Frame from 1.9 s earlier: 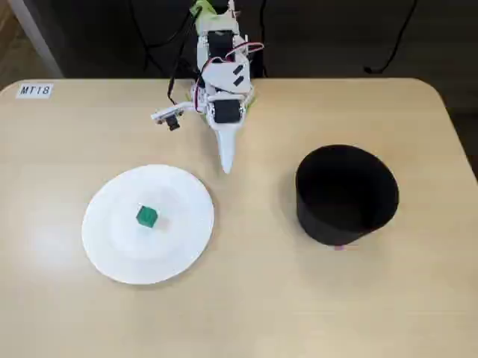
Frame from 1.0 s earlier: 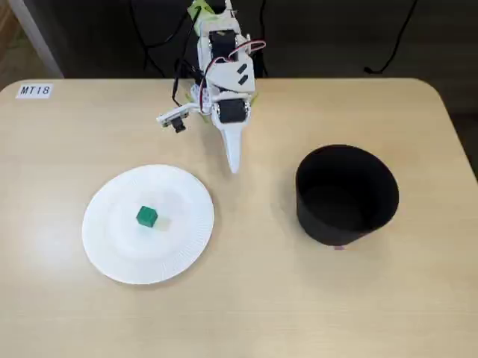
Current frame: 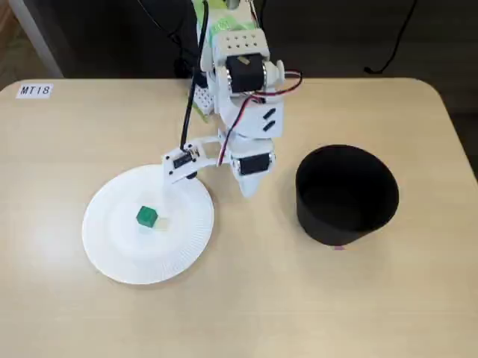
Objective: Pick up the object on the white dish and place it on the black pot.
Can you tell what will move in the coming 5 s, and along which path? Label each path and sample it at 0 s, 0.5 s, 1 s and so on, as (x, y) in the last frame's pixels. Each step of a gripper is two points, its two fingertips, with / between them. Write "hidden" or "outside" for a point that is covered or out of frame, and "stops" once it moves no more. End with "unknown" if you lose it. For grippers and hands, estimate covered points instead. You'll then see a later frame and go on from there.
small green cube: (147, 217) (147, 217) (147, 217) (147, 217) (147, 217) (148, 217) (149, 216) (151, 214) (173, 209) (207, 201) (241, 193)
white robot gripper: (247, 197)/(246, 193) (245, 214)/(242, 197) (224, 240)/(225, 199) (186, 239)/(192, 200) (154, 238)/(168, 202) (141, 238)/(160, 207) (136, 234)/(156, 210) (144, 226)/(158, 210) (169, 218)/(178, 205) (206, 212)/(210, 197) (242, 205)/(242, 189)

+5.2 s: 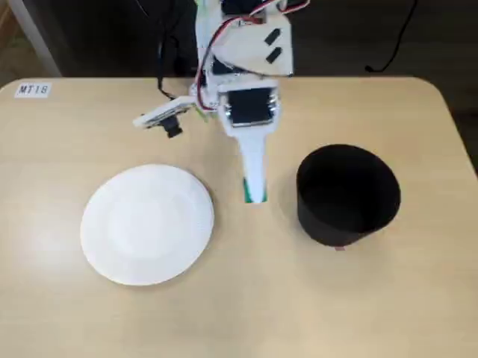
small green cube: (255, 189) (343, 179) (379, 174) (356, 186) (346, 191) (340, 195) stops
white robot gripper: (257, 202)/(255, 186) (358, 189)/(338, 175) (394, 182)/(373, 172) (366, 193)/(350, 181) (362, 202)/(343, 185) (363, 210)/(340, 186) (343, 173)/(334, 167) (246, 137)/(245, 134) (224, 152)/(224, 149) (227, 163)/(227, 160) (230, 169)/(229, 166)

